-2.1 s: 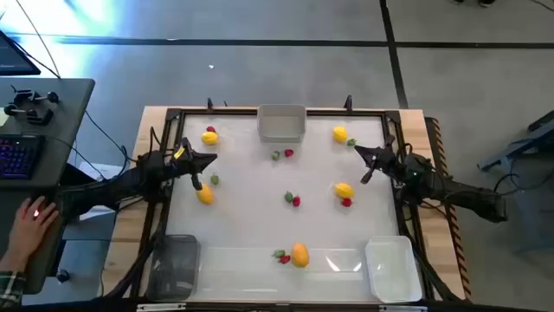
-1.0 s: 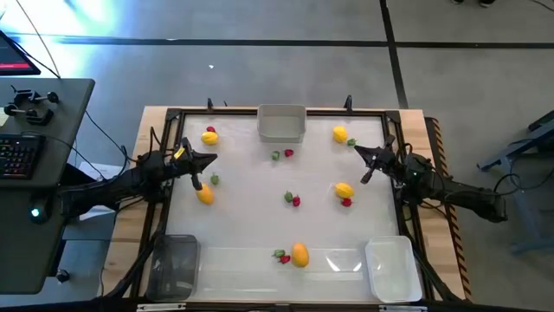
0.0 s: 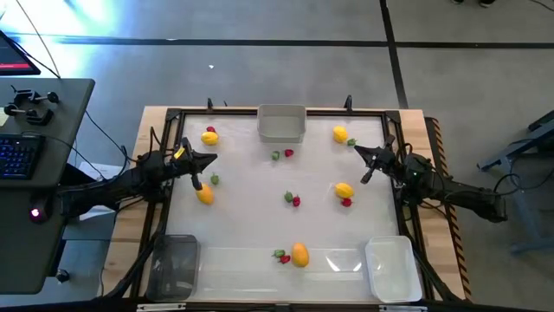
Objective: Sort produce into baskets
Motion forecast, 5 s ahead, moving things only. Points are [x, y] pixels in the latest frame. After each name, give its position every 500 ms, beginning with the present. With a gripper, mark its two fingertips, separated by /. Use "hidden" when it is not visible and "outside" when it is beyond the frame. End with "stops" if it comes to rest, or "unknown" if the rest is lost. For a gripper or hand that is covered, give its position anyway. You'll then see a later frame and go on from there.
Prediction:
robot's left gripper: [217, 156]/[217, 156] [217, 156]/[217, 156] [217, 156]/[217, 156] [216, 152]/[216, 152] [216, 160]/[216, 160] [224, 167]/[224, 167] [232, 166]/[232, 168] [232, 171]/[232, 176] [220, 162]/[220, 167] [206, 143]/[207, 148] [206, 134]/[209, 145]

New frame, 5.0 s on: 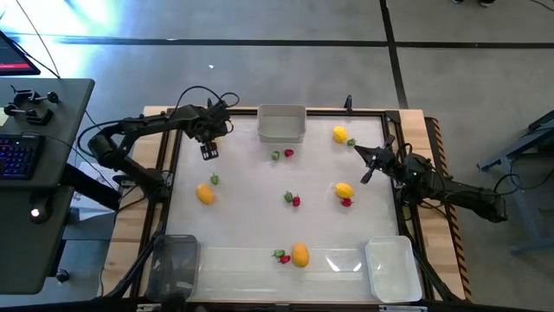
yellow lemon: [211, 140] [212, 140] [217, 139] [219, 143] [223, 166] [212, 213] [195, 257] [184, 280] [183, 285] stops
robot's left gripper: [206, 134]/[209, 145] [207, 132]/[210, 144] [213, 135]/[217, 146] [214, 142]/[216, 151] [220, 164]/[221, 174] [209, 213]/[208, 224] [188, 259]/[188, 269] [178, 277]/[179, 289] [176, 279]/[177, 292] stops

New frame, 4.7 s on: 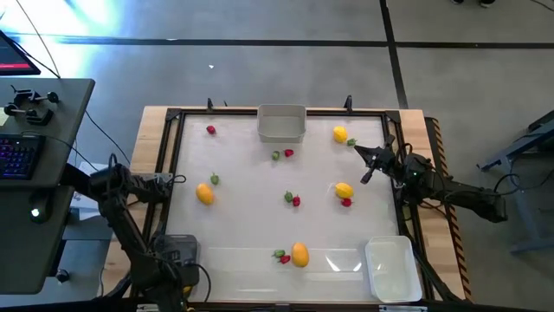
robot's left gripper: [177, 279]/[178, 293] [179, 278]/[180, 295] [187, 272]/[187, 288] [229, 254]/[228, 259] [265, 226]/[265, 227] [273, 195]/[273, 196] [275, 166]/[275, 167] [274, 157]/[274, 158] [274, 156]/[274, 157] [273, 153]/[273, 154] [271, 144]/[271, 145]

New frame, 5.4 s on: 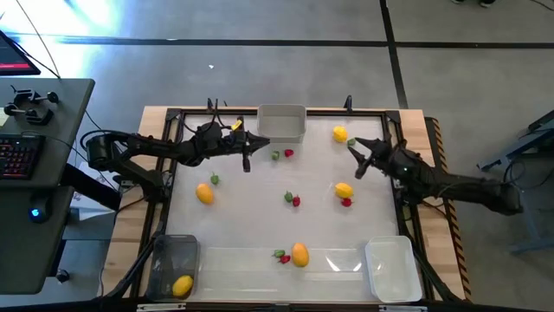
robot's right gripper: [348, 146]/[354, 138] [346, 149]/[354, 142] [351, 145]/[363, 140] [348, 144]/[360, 138] [349, 144]/[357, 140] [351, 140]/[355, 138] [351, 138]/[356, 136] [340, 143]/[348, 137] [338, 135]/[348, 129] [336, 129]/[346, 122] [350, 119]/[359, 112]

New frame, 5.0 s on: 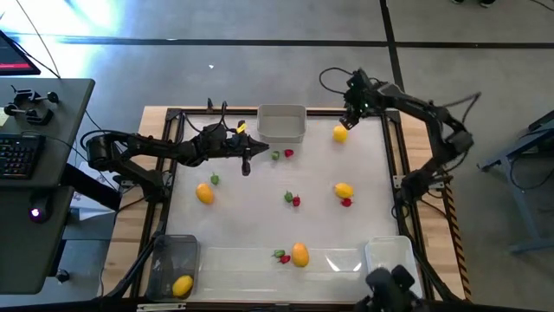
robot's right gripper: [350, 119]/[359, 112] [354, 123]/[360, 117] [353, 123]/[359, 118] [354, 124]/[359, 119] [355, 124]/[358, 121] [356, 125]/[359, 122] [357, 124]/[358, 124] [363, 123]/[364, 123] [359, 127]/[363, 122] [355, 123]/[359, 119] [353, 124]/[357, 121]

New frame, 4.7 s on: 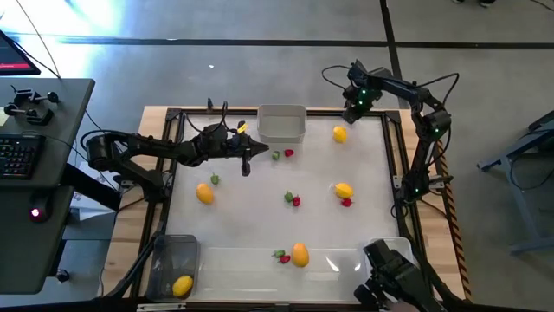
green strawberry: hidden hidden hidden hidden hidden hidden hidden [297, 117] [283, 119] [285, 120] hidden
robot's right gripper: [352, 120]/[357, 116] [353, 124]/[357, 121] [355, 123]/[357, 121] [355, 122]/[357, 121] [354, 120]/[355, 119] [356, 121]/[356, 121] [343, 112]/[343, 112] [296, 120]/[296, 120] [288, 119]/[288, 119] [289, 122]/[289, 122] [291, 126]/[293, 121]

